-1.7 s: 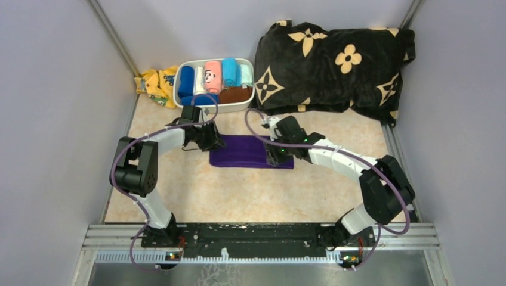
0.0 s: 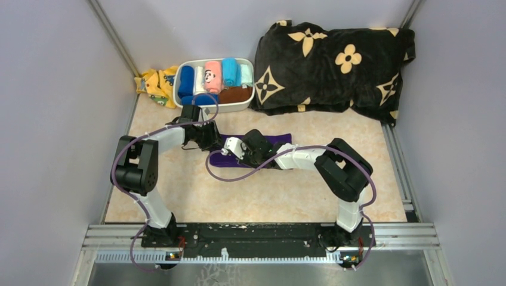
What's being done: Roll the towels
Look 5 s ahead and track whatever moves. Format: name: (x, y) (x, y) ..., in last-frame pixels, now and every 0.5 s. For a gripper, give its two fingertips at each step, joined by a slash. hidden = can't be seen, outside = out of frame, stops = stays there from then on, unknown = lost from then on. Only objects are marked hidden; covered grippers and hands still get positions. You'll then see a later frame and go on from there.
purple towel: (251, 151) (251, 153) (249, 155) (249, 155) (248, 156) (252, 161) (256, 166) (256, 163) stops
robot's left gripper: (218, 149)/(225, 146) (218, 149)/(225, 146) (216, 150)/(225, 146) (222, 155)/(232, 154) (213, 164)/(221, 162) (232, 143)/(242, 142) (228, 135)/(238, 135) (233, 147)/(239, 146) (236, 132)/(245, 132) (243, 157)/(250, 158) (237, 184)/(242, 185)
robot's right gripper: (249, 162)/(249, 162) (249, 166)/(249, 165) (250, 169)/(253, 162) (272, 142)/(278, 138) (278, 150)/(285, 147) (269, 190)/(276, 187) (267, 149)/(273, 147) (255, 140)/(259, 139) (273, 138)/(278, 138) (264, 154)/(268, 155) (270, 164)/(273, 166)

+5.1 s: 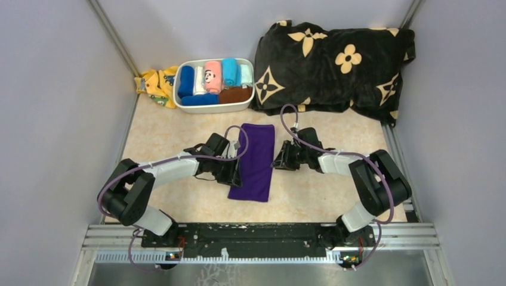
robot's left gripper: (236, 185)/(242, 185) (236, 185)/(242, 185) (230, 185)/(240, 186) (241, 175)/(248, 176) (256, 197)/(261, 200) (251, 181)/(261, 187) (226, 185)/(237, 184) (233, 187)/(239, 187) (223, 179)/(233, 177) (210, 185)/(221, 178) (215, 194)/(224, 185)
robot's right gripper: (271, 165)/(275, 166) (260, 183)/(264, 184) (268, 173)/(273, 174) (266, 141)/(271, 142) (271, 132)/(275, 133) (276, 142)/(283, 142) (260, 188)/(265, 179) (259, 203)/(261, 192) (250, 197)/(250, 196) stops

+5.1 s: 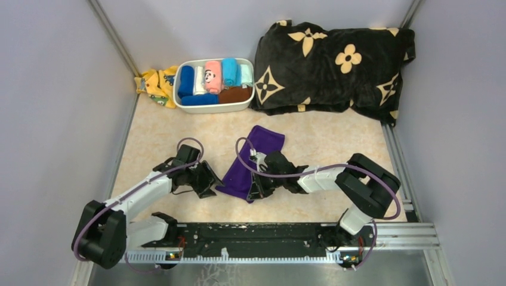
robot's left gripper: (216, 193)/(224, 185) (221, 180)/(221, 180) (208, 182)/(221, 175) (209, 189)/(219, 184) (220, 189)/(225, 186) (223, 187)/(228, 184) (223, 187)/(228, 184) (223, 187)/(229, 184) (217, 184)/(227, 178) (220, 182)/(230, 175) (230, 173)/(234, 170)
robot's right gripper: (247, 198)/(248, 198) (248, 200)/(249, 200) (250, 200)/(250, 200) (249, 200)/(250, 200) (250, 200)/(250, 200) (246, 187)/(251, 184) (241, 200)/(245, 194) (244, 198)/(247, 194) (244, 195)/(245, 195) (245, 191)/(245, 191) (248, 190)/(248, 190)

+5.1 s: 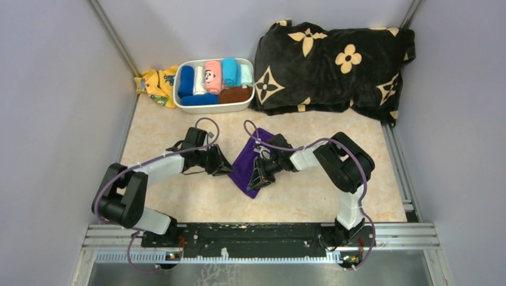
robot's left gripper: (231, 172)/(234, 170) (230, 176)/(232, 174) (228, 176)/(230, 174) (218, 177)/(228, 169) (220, 180)/(229, 172) (224, 177)/(231, 170) (223, 182)/(230, 175) (226, 178)/(232, 172) stops
robot's right gripper: (248, 189)/(249, 189) (242, 184)/(249, 179) (245, 194)/(251, 187) (244, 183)/(244, 183) (248, 188)/(248, 188) (249, 189)/(249, 190) (249, 189)/(249, 189) (250, 187)/(251, 188) (246, 178)/(252, 175) (243, 186)/(248, 179) (246, 187)/(251, 181)

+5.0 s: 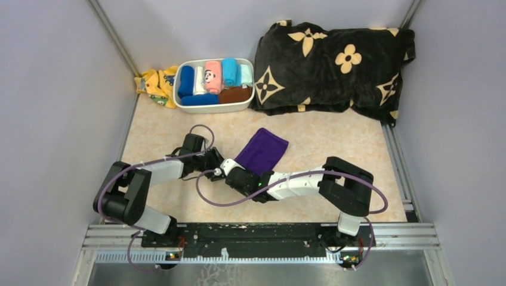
purple towel: (256, 160) (254, 164) (251, 168) (252, 168) (253, 168) (253, 168) (253, 168) (249, 171) stops
robot's left gripper: (228, 175)/(234, 169) (216, 173)/(226, 165) (218, 178)/(228, 169) (226, 177)/(232, 171) (227, 175)/(233, 169) (227, 175)/(234, 169) (226, 175)/(234, 167) (216, 171)/(227, 163) (221, 179)/(229, 172) stops
robot's right gripper: (246, 187)/(251, 181) (240, 187)/(241, 187) (242, 189)/(242, 189) (243, 187)/(245, 188) (241, 183)/(249, 177) (239, 190)/(246, 182) (246, 186)/(248, 183) (238, 188)/(239, 188) (239, 191)/(240, 191) (236, 185)/(244, 179) (236, 195)/(243, 186)

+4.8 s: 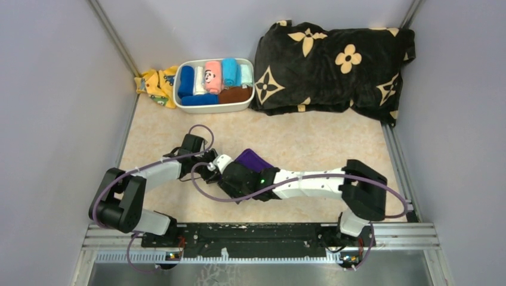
robot's left gripper: (224, 179)/(231, 173) (224, 178)/(232, 171) (215, 173)/(227, 165) (217, 179)/(227, 171) (223, 176)/(232, 168) (223, 176)/(232, 168) (222, 175)/(233, 166) (216, 172)/(228, 162) (222, 179)/(233, 170) (225, 176)/(236, 168) (225, 176)/(237, 167)
robot's right gripper: (232, 192)/(239, 183) (241, 191)/(245, 184) (238, 187)/(238, 186) (236, 186)/(237, 186) (240, 181)/(248, 178) (236, 192)/(244, 182) (243, 186)/(245, 182) (240, 186)/(243, 185) (241, 184)/(245, 185) (236, 179)/(247, 172) (245, 184)/(246, 183)

